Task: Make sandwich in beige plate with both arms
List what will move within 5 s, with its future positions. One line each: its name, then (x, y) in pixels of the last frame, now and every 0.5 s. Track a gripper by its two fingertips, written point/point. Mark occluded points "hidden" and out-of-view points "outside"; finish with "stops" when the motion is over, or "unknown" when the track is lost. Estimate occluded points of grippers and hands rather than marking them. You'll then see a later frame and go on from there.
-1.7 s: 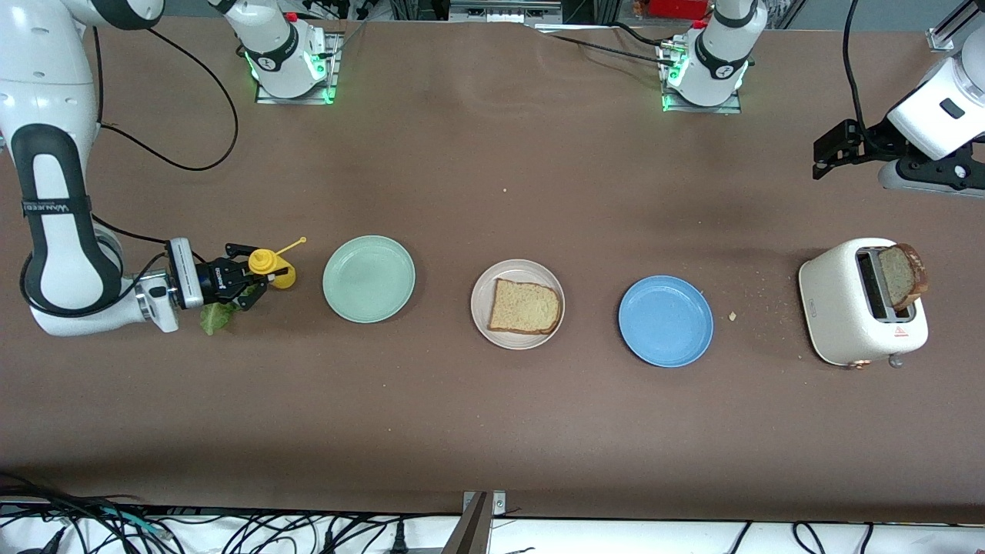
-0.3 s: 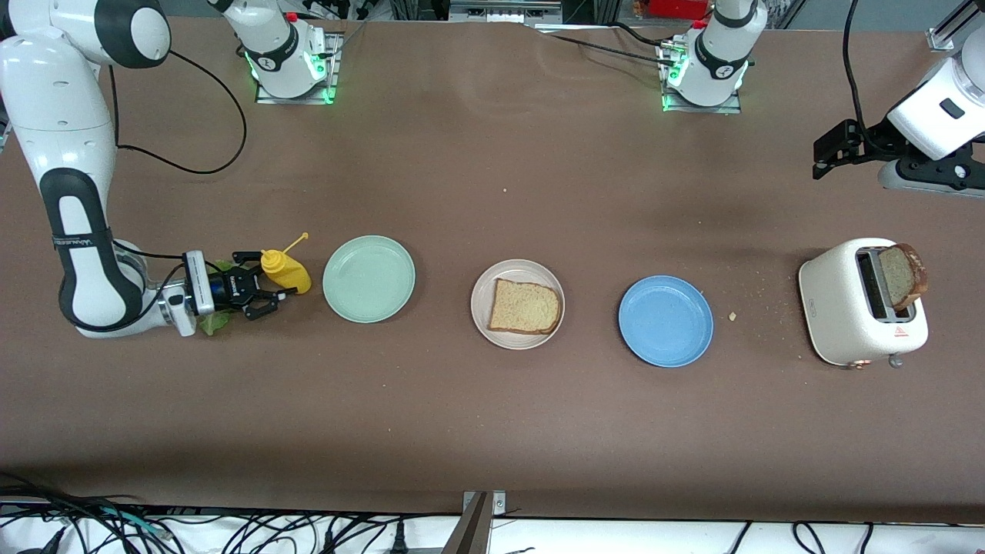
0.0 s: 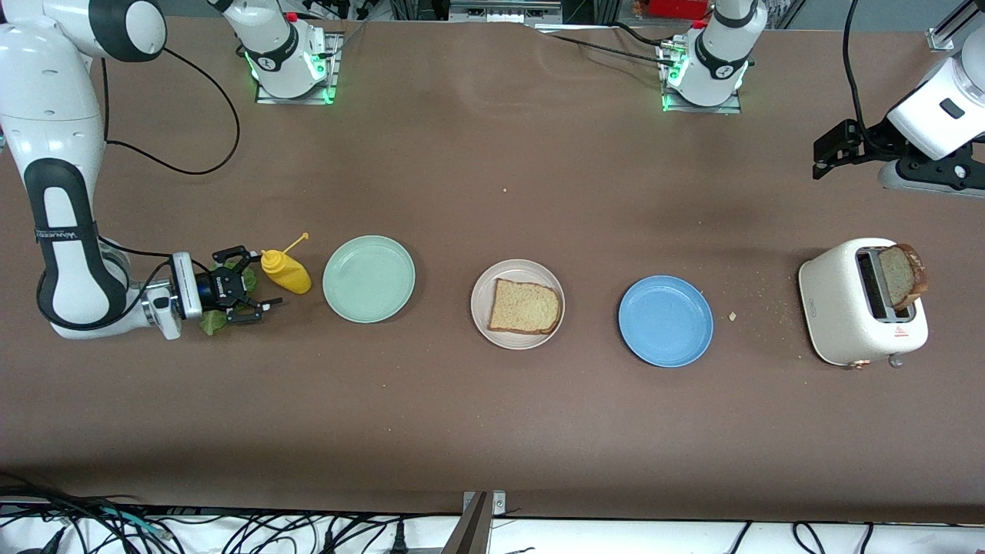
green lettuce leaf: (226, 294) (226, 294) (226, 294) (226, 294) (226, 294) (226, 294) (226, 294) (226, 294) (226, 294) (218, 293) (203, 292)
robot's right gripper: (282, 297)/(272, 257) (253, 291)/(242, 250) (195, 280)/(190, 237) (132, 269)/(149, 229) (106, 254)/(141, 230) (134, 256)/(176, 251) (167, 258)/(209, 263) (183, 257)/(223, 263) (196, 276)/(234, 280) (208, 284)/(243, 288) (221, 292)/(230, 293)

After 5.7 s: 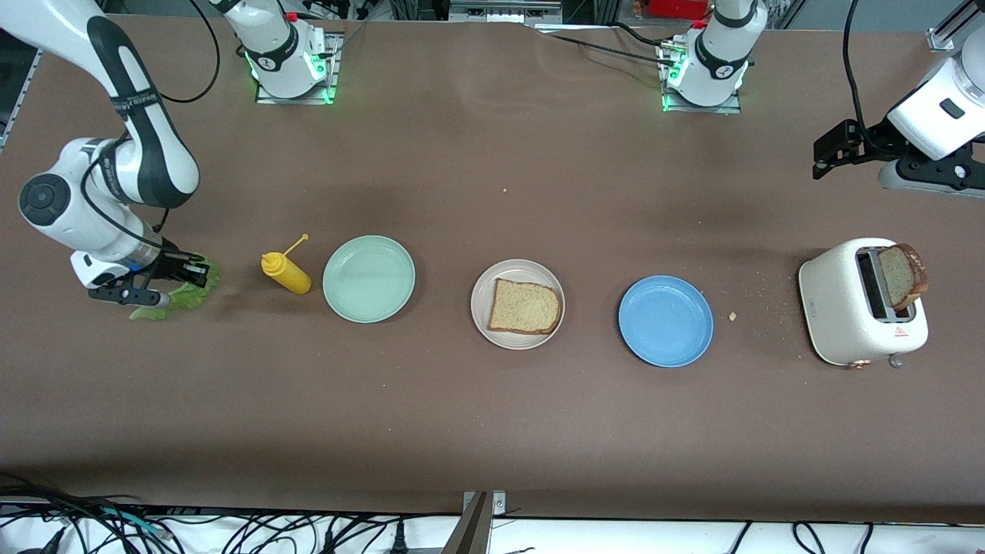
green lettuce leaf: (180, 291) (168, 277) (191, 274) (265, 276) (345, 281) (416, 294) (466, 302) (492, 306) (508, 307) (520, 302) (531, 297)
robot's right gripper: (196, 283)/(199, 283) (187, 266)/(192, 266) (202, 260)/(206, 260) (281, 254)/(285, 253) (358, 262)/(362, 260) (425, 276)/(429, 275) (475, 287)/(479, 285) (512, 297)/(515, 295) (517, 296)/(521, 294) (519, 291)/(533, 282) (509, 295)/(538, 277)

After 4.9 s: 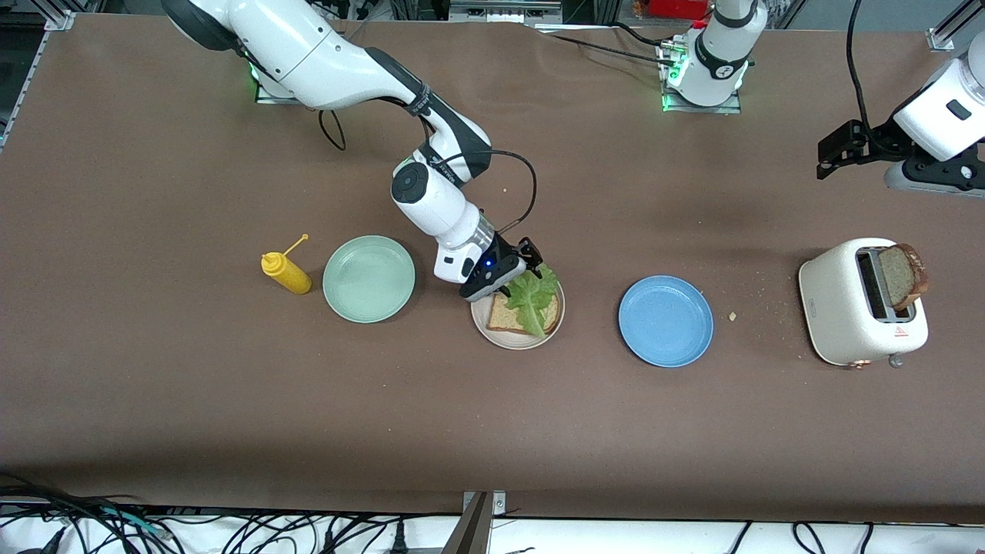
dark-crusted toast slice: (899, 279) (899, 279) (899, 279) (899, 279) (899, 279) (899, 279) (899, 279) (904, 273) (865, 265) (732, 259) (616, 261)
robot's left gripper: (821, 173)/(885, 181) (819, 169)/(883, 178) (846, 185)/(907, 188) (892, 230)/(946, 224) (893, 260)/(942, 255) (892, 273)/(943, 269) (883, 274)/(915, 273) (905, 268)/(912, 268) (887, 245)/(892, 246) (728, 238)/(731, 239) (605, 246)/(608, 247)
robot's right gripper: (509, 295)/(538, 277) (504, 297)/(537, 278) (498, 304)/(534, 283) (463, 304)/(501, 285) (382, 279)/(423, 265) (287, 260)/(333, 251) (217, 252)/(268, 242) (161, 245)/(217, 238) (117, 234)/(178, 230) (74, 210)/(135, 211) (60, 191)/(123, 192)

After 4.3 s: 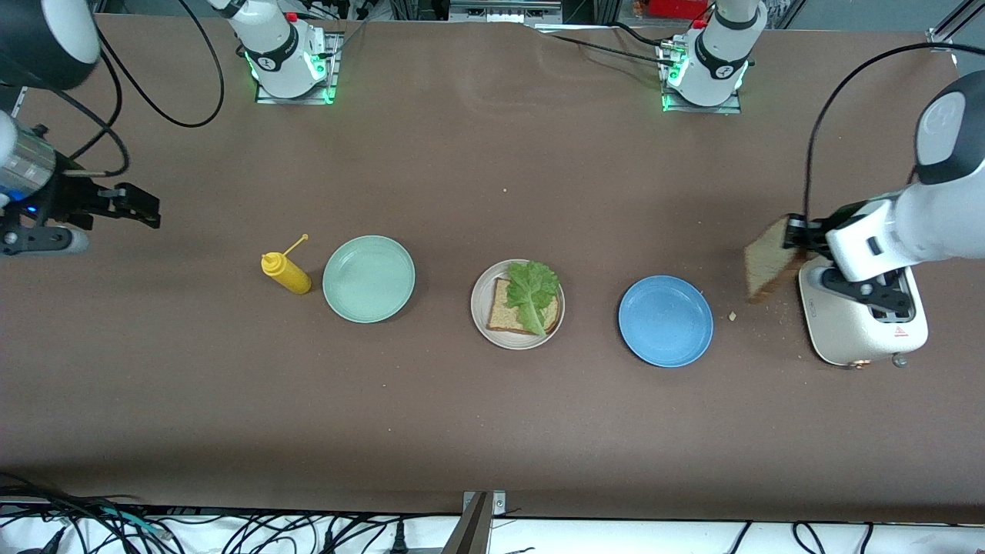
dark-crusted toast slice: (774, 259) (658, 260) (563, 266) (527, 281) (517, 292) (523, 304) stops
robot's left gripper: (785, 241)/(789, 243) (638, 241)/(641, 243) (574, 254)/(575, 256) (538, 272)/(539, 273) (530, 278)/(532, 281) (543, 279)/(552, 302) (569, 275)/(586, 303) (627, 257)/(650, 288) (692, 225)/(729, 253) (750, 199)/(806, 218) (815, 185)/(878, 196)
robot's right gripper: (92, 224)/(154, 222) (64, 197)/(126, 198) (52, 188)/(117, 190) (61, 198)/(125, 199) (63, 204)/(127, 205) stops

